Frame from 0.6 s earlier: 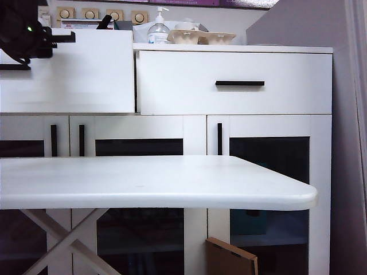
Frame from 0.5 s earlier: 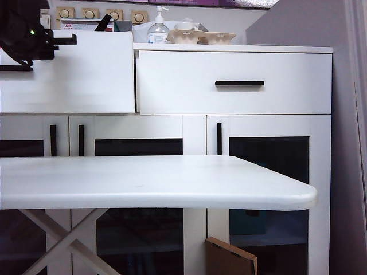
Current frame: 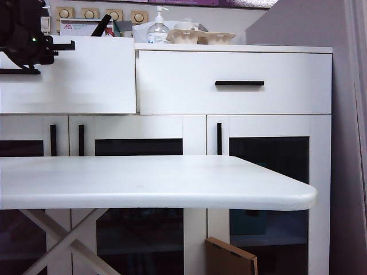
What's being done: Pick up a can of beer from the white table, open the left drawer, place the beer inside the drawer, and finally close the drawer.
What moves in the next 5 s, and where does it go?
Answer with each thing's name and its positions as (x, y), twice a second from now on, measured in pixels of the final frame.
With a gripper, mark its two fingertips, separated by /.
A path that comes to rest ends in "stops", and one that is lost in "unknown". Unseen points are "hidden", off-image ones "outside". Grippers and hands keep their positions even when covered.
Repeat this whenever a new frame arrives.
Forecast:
black robot gripper: (30, 69)/(34, 69) (40, 73)/(44, 73) (47, 76)/(52, 76) (46, 76)/(51, 76) (44, 57)/(49, 57) (33, 14)/(37, 14) outside outside outside outside outside

